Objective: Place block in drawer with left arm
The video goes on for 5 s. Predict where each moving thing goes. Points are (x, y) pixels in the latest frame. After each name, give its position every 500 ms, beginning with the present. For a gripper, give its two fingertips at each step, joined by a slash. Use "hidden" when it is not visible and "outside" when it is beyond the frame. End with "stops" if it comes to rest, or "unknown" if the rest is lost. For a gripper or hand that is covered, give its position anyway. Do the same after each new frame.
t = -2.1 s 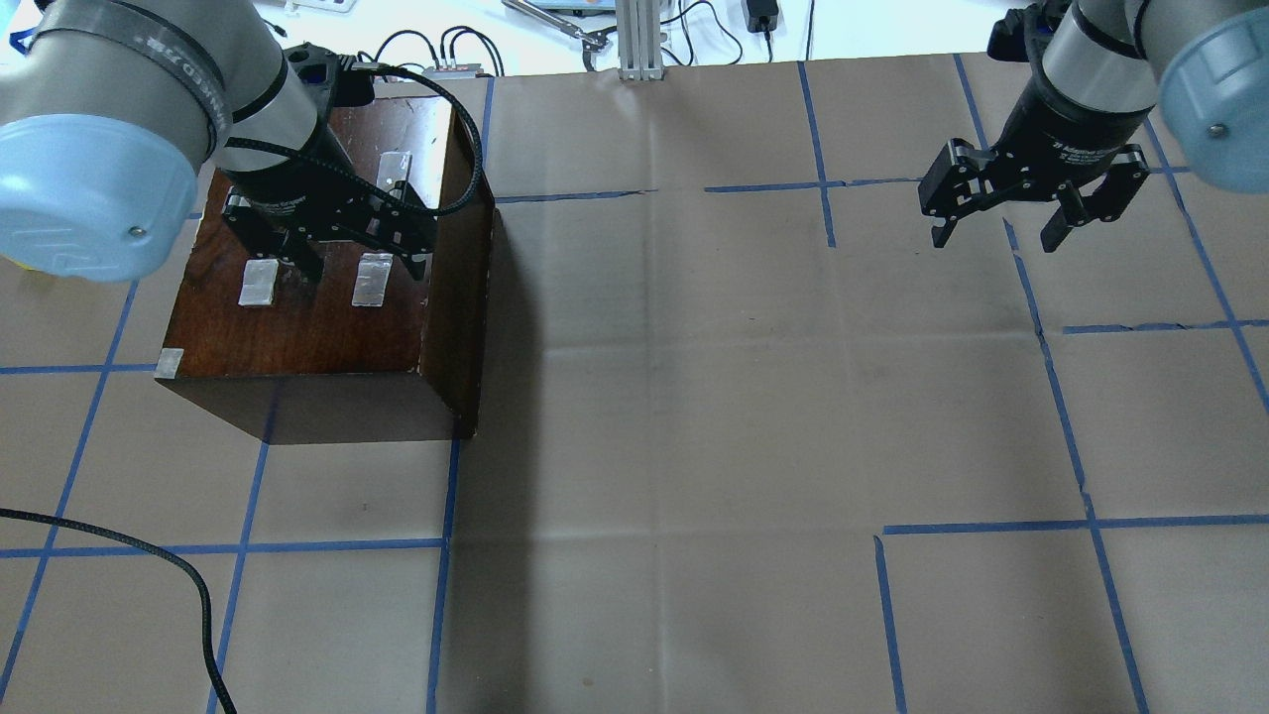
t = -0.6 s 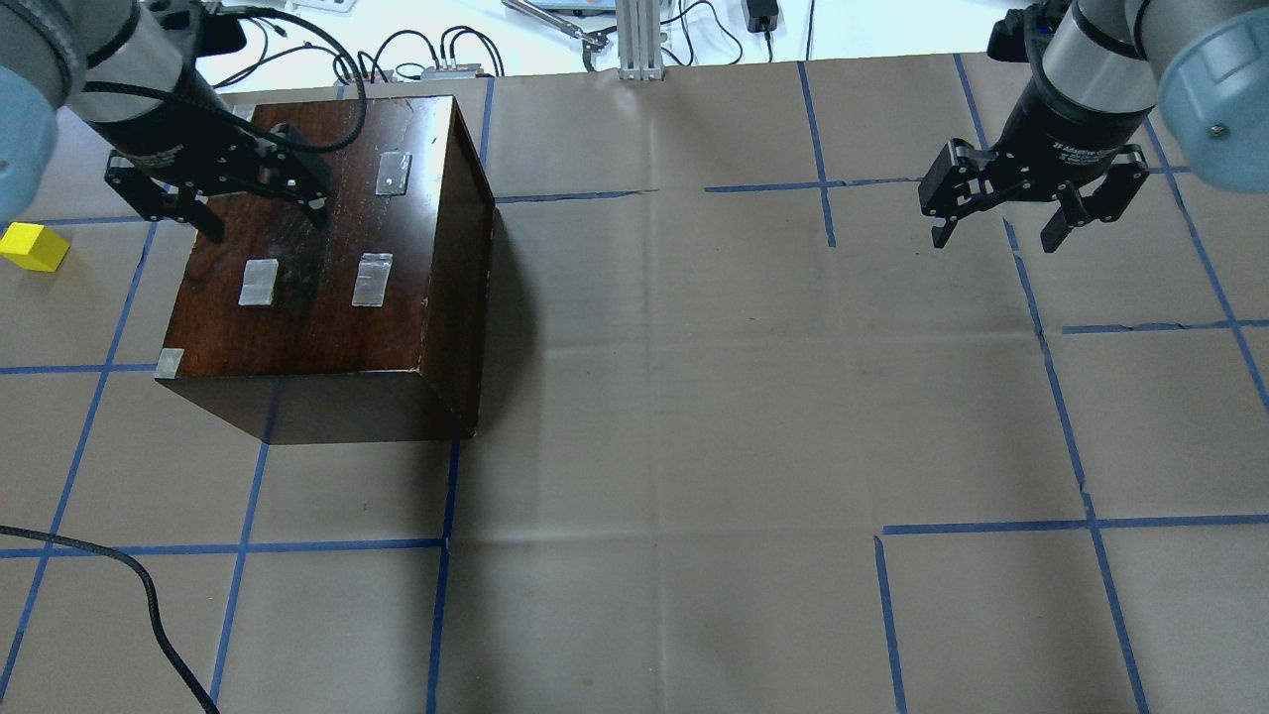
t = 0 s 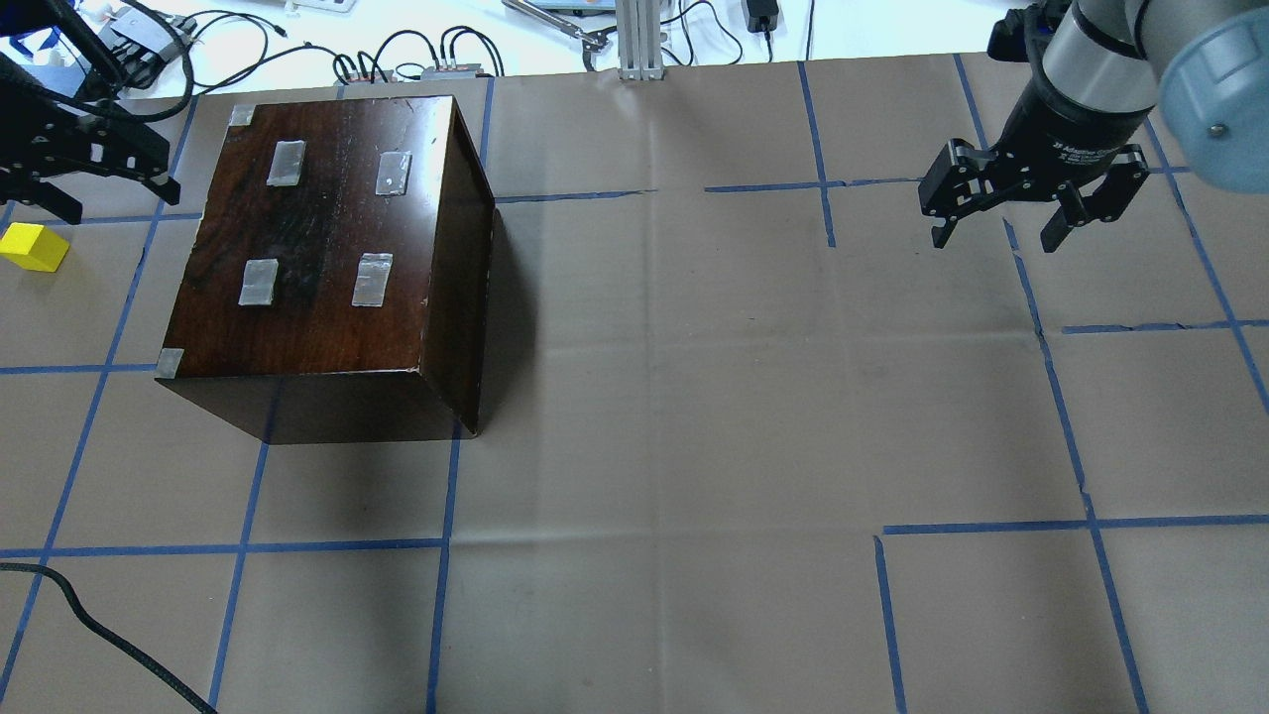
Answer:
robot's left gripper: (88, 215)/(178, 196) (11, 237)/(89, 214) (37, 254)/(101, 229) (81, 278)/(137, 260) (113, 291)/(163, 275) (136, 290)/(182, 273) (144, 283)/(190, 264) (163, 280)/(209, 261) (177, 273)/(223, 255) (172, 269)/(220, 252) (165, 269)/(213, 252)

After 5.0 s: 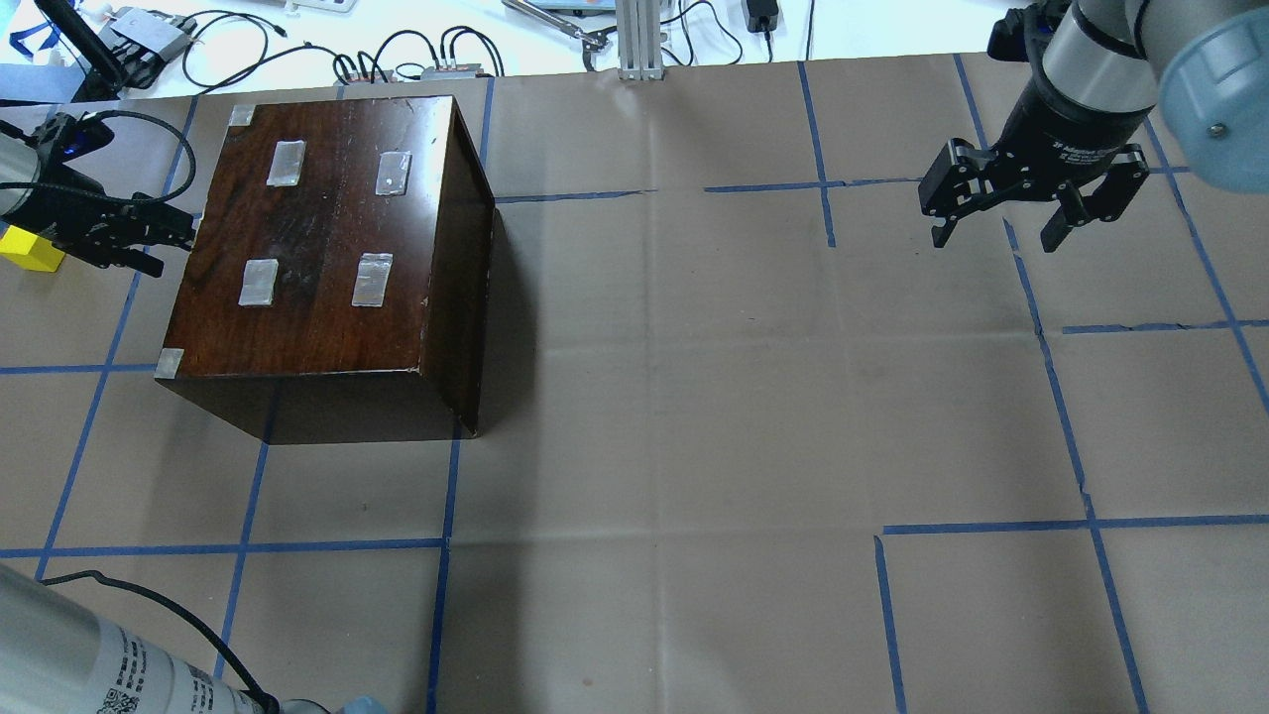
light wooden drawer with dark front: hidden (291, 266) (272, 266) (254, 268) (243, 268) (236, 269) (226, 270) (214, 270) (193, 273) stops
robot's left gripper: (166, 269)/(214, 252) (152, 270)/(202, 254) (130, 273)/(181, 257) (109, 273)/(163, 258) (94, 271)/(149, 256) (85, 273)/(142, 259) (81, 270)/(139, 258) (60, 270)/(121, 259) (29, 281)/(91, 269) (8, 268)/(71, 258) outside/(37, 242)

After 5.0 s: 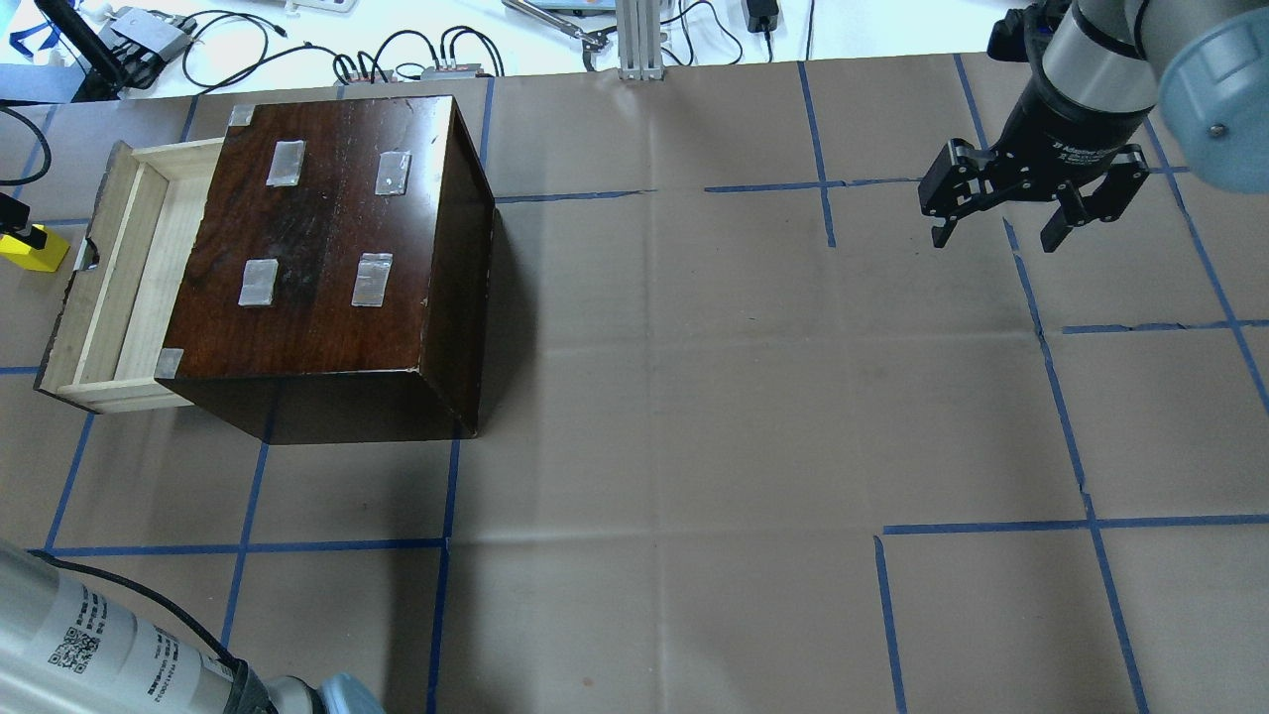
yellow block: (34, 246) (34, 246) (34, 246) (34, 246) (34, 246) (34, 246) (16, 236) hidden hidden (40, 242) (80, 240)
robot's left gripper: outside/(40, 242) outside outside outside/(4, 213) outside/(38, 232) (6, 244)/(51, 245) (2, 239)/(35, 239) outside outside outside/(14, 240) (60, 242)/(105, 231)

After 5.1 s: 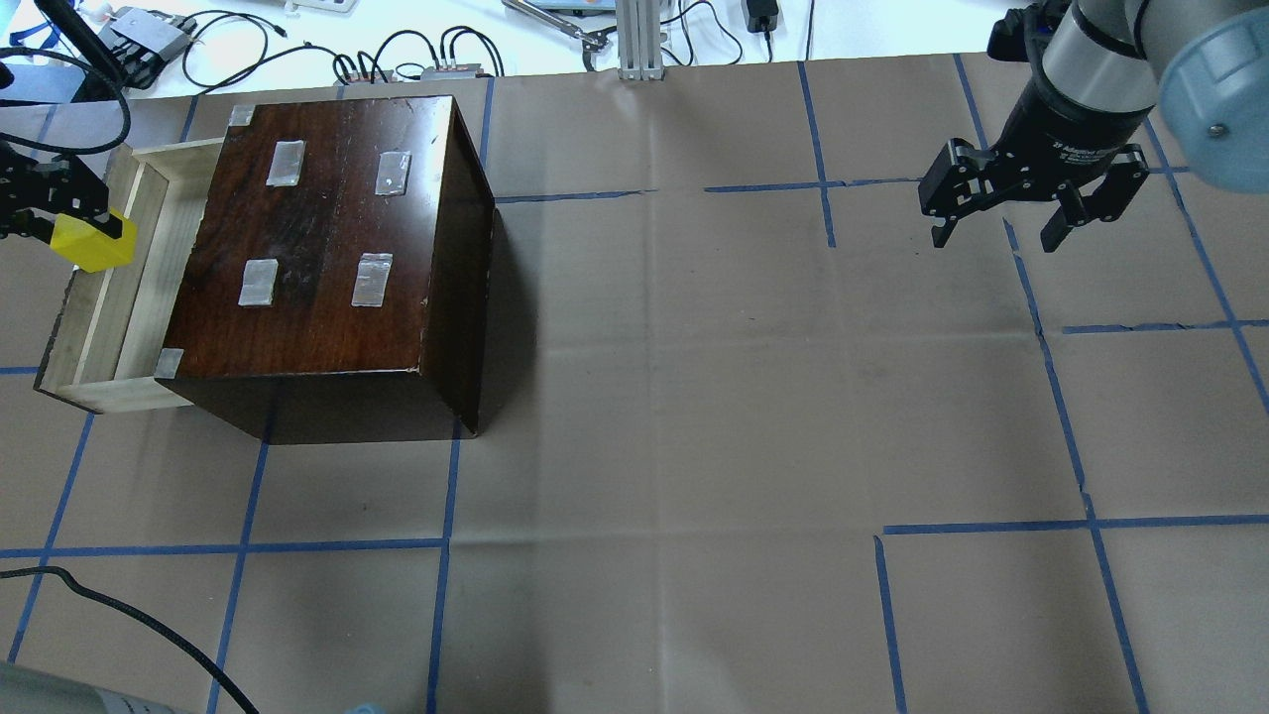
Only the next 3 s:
yellow block: (93, 240) (137, 263) (151, 294) stops
robot's left gripper: (73, 243)/(117, 231) (122, 264)/(165, 252) (118, 266)/(175, 250) (66, 240)/(145, 219) (77, 230)/(165, 199) (203, 225)/(295, 192) (302, 246)/(398, 231)

